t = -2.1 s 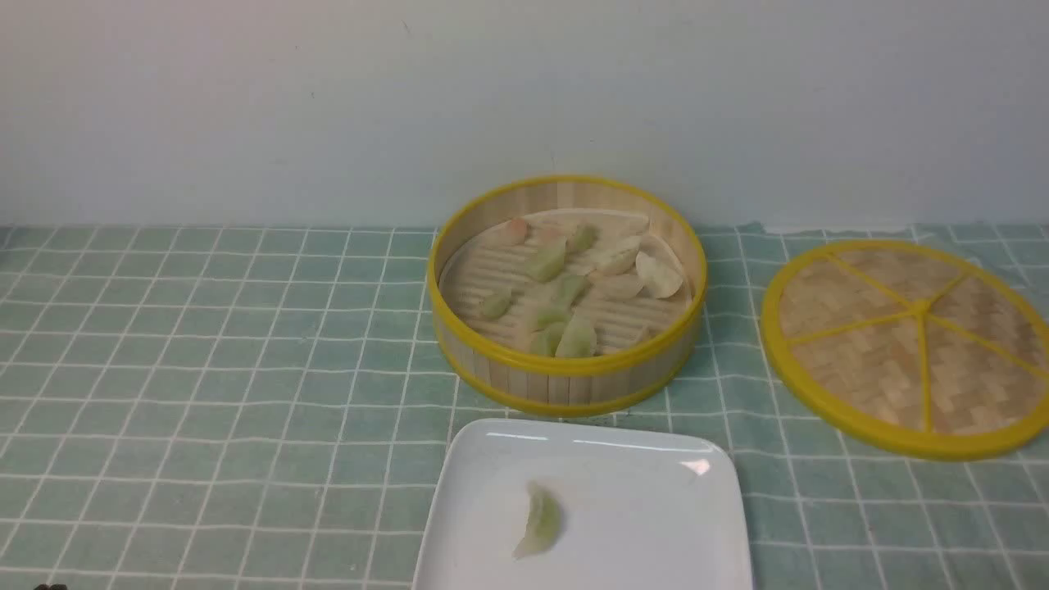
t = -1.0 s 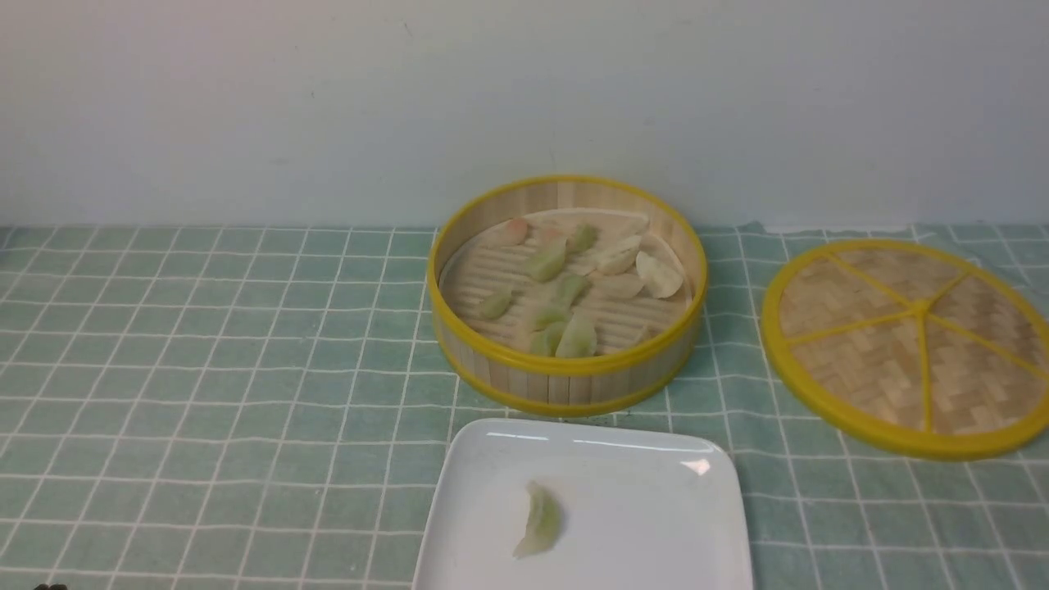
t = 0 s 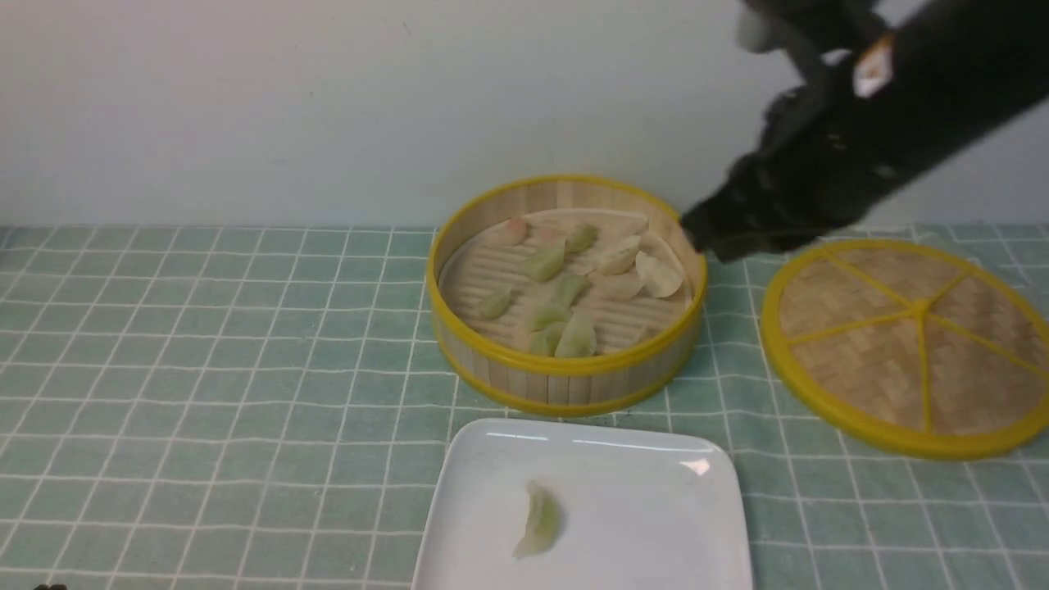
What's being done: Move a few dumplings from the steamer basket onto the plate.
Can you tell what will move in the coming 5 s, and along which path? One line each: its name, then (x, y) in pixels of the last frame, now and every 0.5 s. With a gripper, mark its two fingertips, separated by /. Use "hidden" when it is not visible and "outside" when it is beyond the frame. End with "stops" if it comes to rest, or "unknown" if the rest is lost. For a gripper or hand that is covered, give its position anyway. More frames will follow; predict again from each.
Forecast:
white dumpling: (659, 275) (659, 275) (659, 275) (657, 278) (654, 281) (669, 275) hidden hidden hidden hidden (636, 547)
robot's right gripper: (728, 242)/(729, 242) (575, 180)/(576, 180) (630, 205)/(653, 196) (635, 292)/(676, 272) (647, 278)/(650, 276) (653, 246)/(656, 245) (627, 294)/(668, 275) (644, 186)/(675, 174) (686, 455)/(719, 438) (620, 524)/(663, 492) (607, 248)/(659, 221)

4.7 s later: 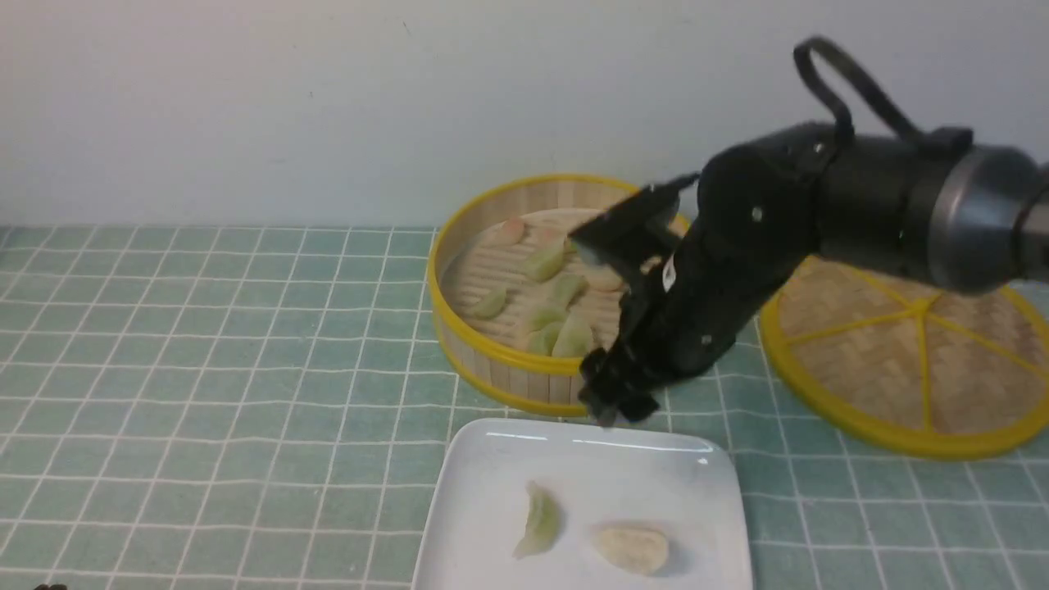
pale pink dumpling: (605, 274) (605, 274) hidden hidden hidden (718, 469) (671, 503) stops
robot's right gripper: (608, 416)/(657, 375) (588, 256)/(636, 232) (592, 284)/(631, 266) (595, 241)/(618, 232) (648, 243)/(675, 234) (695, 438)/(714, 431) (642, 498)/(679, 481) (765, 282)/(768, 281) outside outside outside

